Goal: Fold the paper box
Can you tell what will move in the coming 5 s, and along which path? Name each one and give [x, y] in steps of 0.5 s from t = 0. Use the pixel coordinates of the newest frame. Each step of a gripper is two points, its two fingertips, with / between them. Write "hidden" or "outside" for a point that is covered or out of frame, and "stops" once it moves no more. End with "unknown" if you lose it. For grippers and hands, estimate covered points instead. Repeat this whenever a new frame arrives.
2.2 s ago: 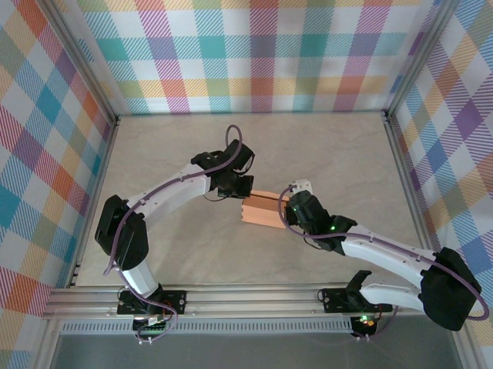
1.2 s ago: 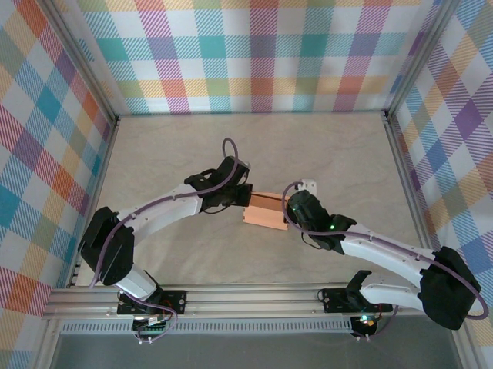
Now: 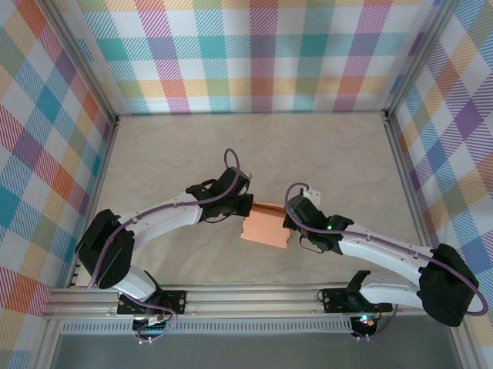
salmon pink paper box: [267, 224] [267, 214] [264, 206] [261, 207] [261, 208] [260, 209] [259, 210] [260, 210] stops
robot's left gripper: [248, 205]/[248, 205] [246, 197]/[246, 197] [240, 195]/[240, 195] [239, 197]/[239, 197] [238, 199]/[238, 199] [236, 201]/[236, 201] [237, 201]/[237, 201] [237, 202]/[237, 202] [237, 205]/[237, 205] [238, 206]/[238, 206] [229, 210]/[240, 212]
robot's right gripper: [294, 212]/[294, 212] [291, 200]/[291, 200] [285, 191]/[285, 191] [283, 194]/[283, 194] [282, 194]/[282, 194] [277, 197]/[283, 196] [275, 196]/[296, 193] [282, 181]/[300, 188] [279, 198]/[288, 203] stops

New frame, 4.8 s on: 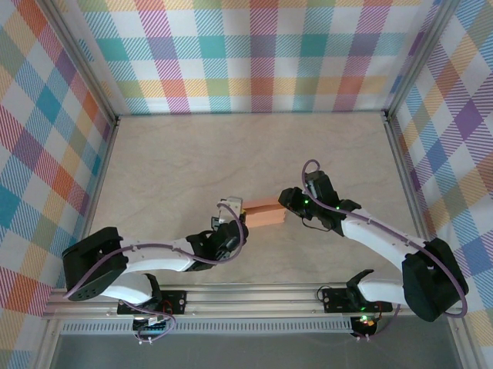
robot's left gripper: [233, 208]/[240, 209] [222, 212]/[241, 216] [216, 215]/[243, 223] [213, 206]/[230, 202] [232, 216]/[244, 210] [236, 216]/[242, 213] [234, 214]/[241, 210] [223, 216]/[236, 208] [226, 210]/[236, 203] [232, 203]/[235, 201] [224, 205]/[239, 198]
robot's right gripper: [280, 199]/[286, 202] [281, 198]/[287, 202] [281, 198]/[286, 202] [280, 198]/[287, 202] [280, 198]/[286, 202] [280, 200]/[286, 204] [281, 200]/[282, 200] [281, 200]/[281, 200] [281, 200]/[281, 200] [278, 199]/[285, 203] [274, 192]/[294, 187]

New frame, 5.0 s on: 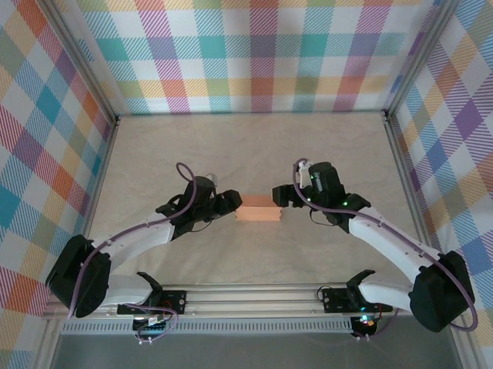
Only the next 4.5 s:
salmon pink paper box: [258, 208] [258, 208] [258, 208] [260, 204] [263, 185] [255, 166] stops
robot's left gripper: [224, 206]/[239, 199] [195, 195]/[214, 187] [190, 203]/[210, 195] [189, 203]/[209, 195] [189, 206]/[209, 199] [192, 206]/[212, 199] [192, 206]/[213, 199] [165, 191]/[193, 189] [149, 191]/[176, 189] [158, 186]/[183, 184]
robot's right gripper: [274, 192]/[295, 188] [259, 207]/[264, 187] [260, 209]/[260, 197] [262, 208]/[262, 199] [265, 188]/[266, 179] [257, 172]/[258, 163] [258, 176]/[261, 152] [276, 166]/[294, 144] [322, 183]/[347, 180] [323, 178]/[348, 176]

